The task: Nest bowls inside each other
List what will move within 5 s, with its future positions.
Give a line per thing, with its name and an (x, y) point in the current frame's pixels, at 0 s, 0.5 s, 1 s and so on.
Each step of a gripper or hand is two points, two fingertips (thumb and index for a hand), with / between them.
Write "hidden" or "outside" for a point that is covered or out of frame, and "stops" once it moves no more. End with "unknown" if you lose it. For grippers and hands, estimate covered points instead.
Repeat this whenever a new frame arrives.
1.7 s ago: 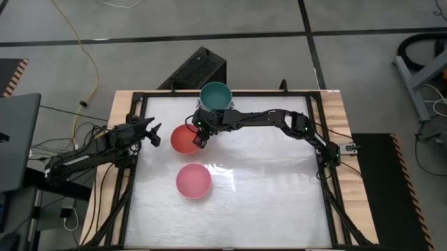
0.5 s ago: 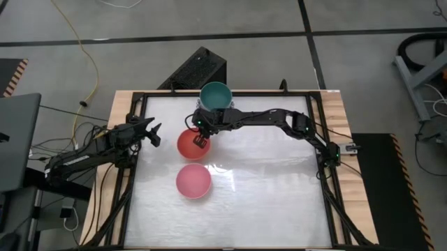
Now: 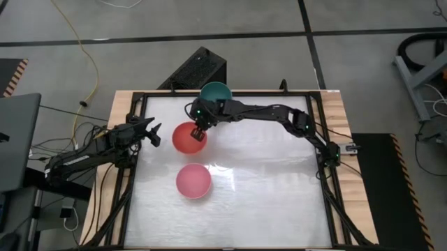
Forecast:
red bowl: (189, 138) (194, 120) (198, 101) (208, 88) (214, 86) (216, 92) (217, 93) stops
robot's right gripper: (196, 125)/(196, 124) (195, 112)/(196, 112) (204, 89)/(204, 89) (216, 74)/(216, 74) (223, 76)/(223, 76) (224, 82)/(224, 82) (224, 83)/(224, 82) (224, 84)/(224, 84) (222, 86)/(224, 84) (219, 85)/(223, 81) (207, 94)/(210, 89)

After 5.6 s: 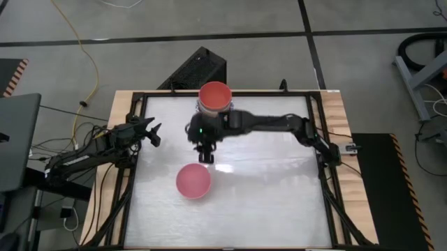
pink bowl: (193, 181) (193, 181) (193, 181) (193, 181) (193, 183) (193, 185) (193, 184) (194, 184) (196, 182) (198, 174) (197, 164)
robot's right gripper: (195, 147)/(195, 139) (195, 163)/(195, 155) (197, 162)/(198, 155) (198, 162)/(199, 155) (194, 162)/(196, 155) (193, 164)/(194, 157) (192, 169)/(194, 162) (197, 170)/(198, 164) (201, 166)/(201, 165) (201, 158)/(201, 158) (198, 149)/(198, 149)

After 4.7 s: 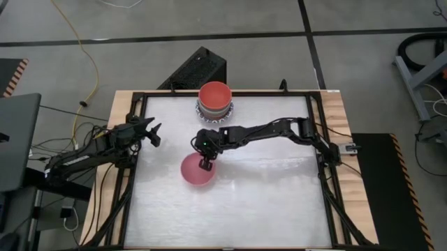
pink bowl: (198, 169) (196, 158) (198, 140) (201, 119) (209, 92) (215, 83) (216, 84) (216, 89) (216, 93) stops
robot's right gripper: (201, 153)/(201, 153) (197, 142)/(197, 142) (199, 127)/(199, 127) (202, 105)/(202, 105) (212, 79)/(212, 79) (223, 71)/(223, 71) (223, 75)/(223, 74) (223, 81)/(224, 81) (223, 83)/(223, 83) (222, 84)/(223, 84) (220, 85)/(221, 83)

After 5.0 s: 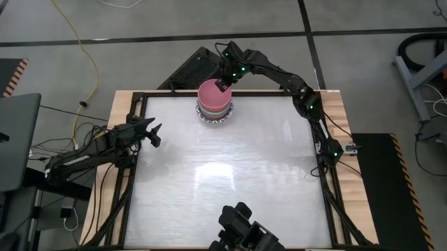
robot's right gripper: (220, 85)/(221, 83) (218, 86)/(221, 83) (218, 85)/(221, 82) (217, 77)/(220, 74) (219, 90)/(221, 86) (222, 101)/(222, 97) (233, 104)/(232, 99) (242, 103)/(240, 97) (257, 106)/(254, 100) (272, 108)/(268, 102) (276, 126)/(272, 123)

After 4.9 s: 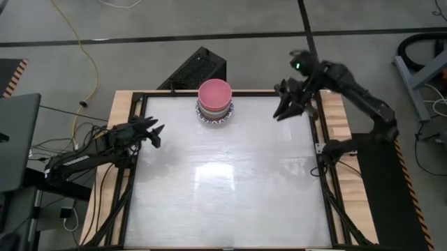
robot's left gripper: (158, 120)/(164, 125) (168, 126)/(171, 133) (171, 139)/(169, 148) (173, 139)/(172, 148) (176, 143)/(175, 151) (176, 136)/(177, 144) stops
robot's right gripper: (276, 119)/(272, 116) (260, 129)/(260, 126) (273, 138)/(272, 134) (279, 144)/(278, 140) (277, 146)/(277, 142) stops

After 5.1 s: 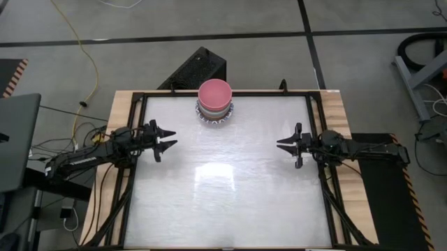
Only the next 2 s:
human hand: outside (13, 243)/(6, 236) (27, 245)/(23, 237) stops

